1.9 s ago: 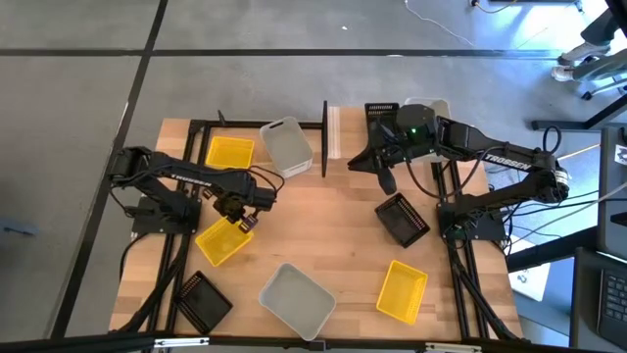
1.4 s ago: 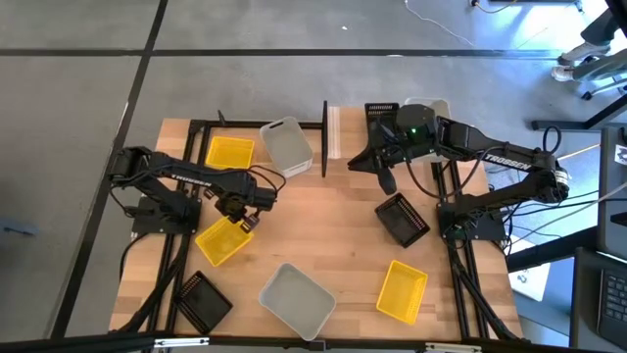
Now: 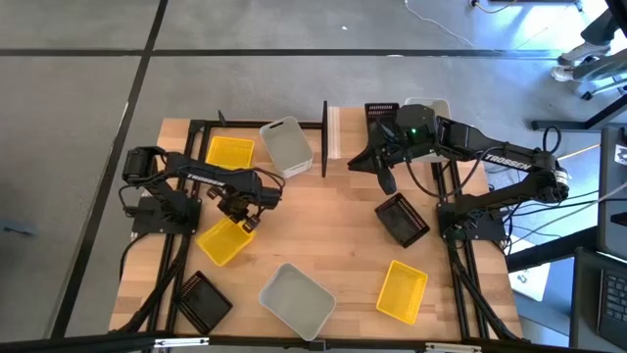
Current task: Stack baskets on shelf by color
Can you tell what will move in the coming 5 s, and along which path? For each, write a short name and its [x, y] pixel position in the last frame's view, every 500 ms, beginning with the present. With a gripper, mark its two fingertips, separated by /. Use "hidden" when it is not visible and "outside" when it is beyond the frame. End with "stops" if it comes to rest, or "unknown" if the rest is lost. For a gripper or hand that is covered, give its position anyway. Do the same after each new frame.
yellow basket: [226, 239] [237, 236] [247, 233] [257, 184] [273, 154] [292, 146] stops
robot's left gripper: [223, 214]/[226, 217] [232, 218]/[233, 219] [249, 208]/[249, 208] [264, 158]/[264, 158] [278, 125]/[278, 125] [287, 121]/[287, 121] [289, 121]/[289, 121] [292, 125]/[292, 125] [293, 127]/[293, 127] stops
robot's right gripper: [348, 168]/[348, 164] [349, 168]/[348, 164] [348, 168]/[348, 164] [347, 160]/[347, 156] [338, 154]/[338, 150] [323, 146]/[325, 137] [316, 147]/[319, 138] [314, 148]/[317, 139] [314, 143]/[314, 142] stops

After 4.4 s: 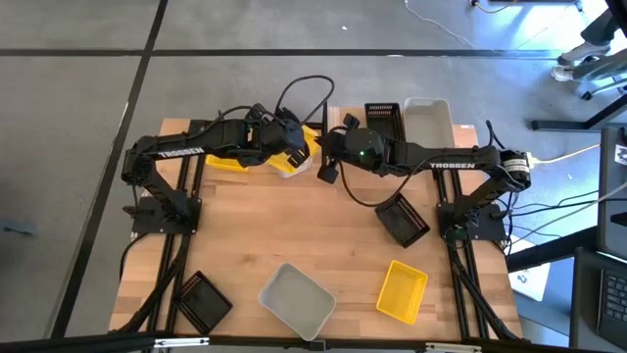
yellow basket: [293, 148] [294, 146] [295, 144] [298, 140] [305, 138] [324, 132] [344, 126] [351, 127] [350, 132] [349, 137] [349, 138]
robot's left gripper: [293, 126]/[293, 127] [292, 126]/[295, 129] [283, 139]/[286, 143] [279, 148]/[282, 152] [272, 144]/[275, 147] [272, 143]/[275, 147] [272, 143]/[275, 147] [271, 141]/[274, 145] [271, 140]/[274, 144] [271, 140]/[274, 144] [270, 135]/[273, 139]
robot's right gripper: [315, 140]/[315, 140] [316, 139]/[316, 139] [318, 135]/[318, 135] [321, 129]/[321, 129] [326, 124]/[326, 124] [358, 101]/[358, 101] [367, 99]/[367, 99] [365, 111]/[365, 110] [366, 117]/[366, 114] [358, 120]/[358, 115] [350, 165]/[350, 165]

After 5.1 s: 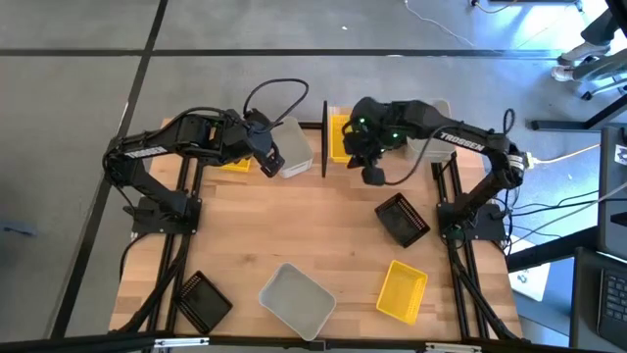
robot's left gripper: [269, 135]/[273, 139] [269, 135]/[273, 139] [269, 135]/[273, 139] [264, 139]/[267, 142] [262, 154]/[265, 158] [261, 178]/[263, 182] [258, 193]/[260, 198] [234, 211]/[234, 216] [226, 215]/[226, 220] stops
robot's right gripper: [348, 168]/[348, 168] [345, 164]/[345, 164] [344, 153]/[344, 153] [344, 155]/[344, 155] [358, 179]/[358, 179] [365, 232]/[365, 232] [362, 235]/[362, 235] [340, 253]/[340, 253] [328, 275]/[329, 274] [312, 274]/[314, 268] [306, 272]/[309, 266]

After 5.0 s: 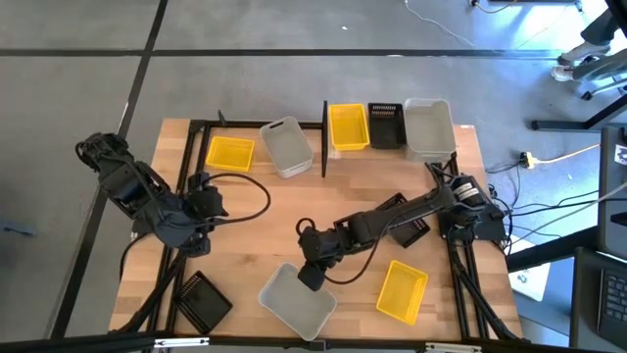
large grey basket: [297, 301] [297, 301] [297, 301] [297, 299] [299, 296] [304, 286] [314, 267] [324, 248] [331, 227] [355, 187] [394, 158]
robot's right gripper: [306, 272]/[309, 266] [306, 273]/[310, 268] [304, 278]/[307, 272] [302, 277]/[306, 272] [301, 276]/[304, 272] [302, 269]/[302, 269] [316, 249]/[316, 249] [333, 221]/[333, 221] [341, 197]/[341, 197] [367, 159]/[367, 159] [411, 144]/[411, 144]

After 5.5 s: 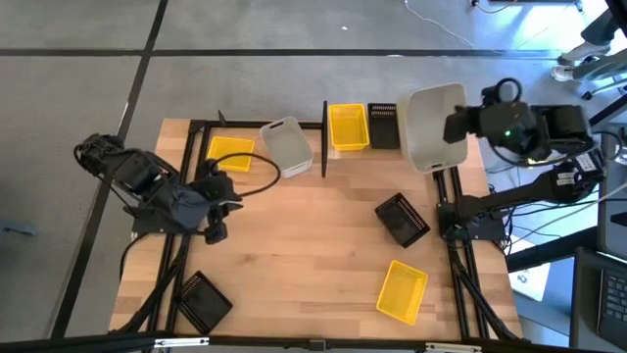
large grey basket: [433, 128] [439, 121] [445, 113] [441, 115] [438, 118] stops
robot's left gripper: [244, 201]/[244, 206] [255, 191]/[256, 196] stops
robot's right gripper: [456, 107]/[456, 107] [474, 97]/[474, 97] [468, 93]/[468, 93] [461, 97]/[461, 97] [458, 102]/[458, 102] stops

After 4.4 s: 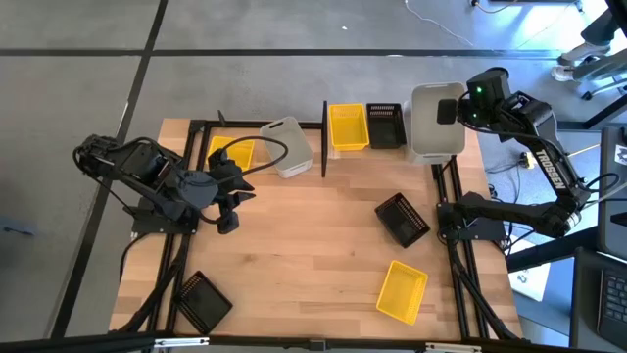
robot's left gripper: [256, 190]/[256, 195] [255, 190]/[256, 195] [255, 190]/[256, 195] [255, 190]/[256, 195] [255, 190]/[256, 195] [255, 190]/[256, 195] [255, 190]/[256, 195] [259, 184]/[260, 188] [283, 156]/[284, 161] [305, 119]/[306, 123] [300, 103]/[301, 107]
robot's right gripper: [460, 106]/[461, 106] [460, 106]/[461, 106] [460, 105]/[462, 105] [456, 104]/[458, 104] [456, 105]/[458, 104] [455, 105]/[458, 104] [450, 103]/[455, 102] [449, 99]/[454, 98] [441, 137]/[443, 133] [454, 117]/[458, 116] [445, 111]/[449, 110]

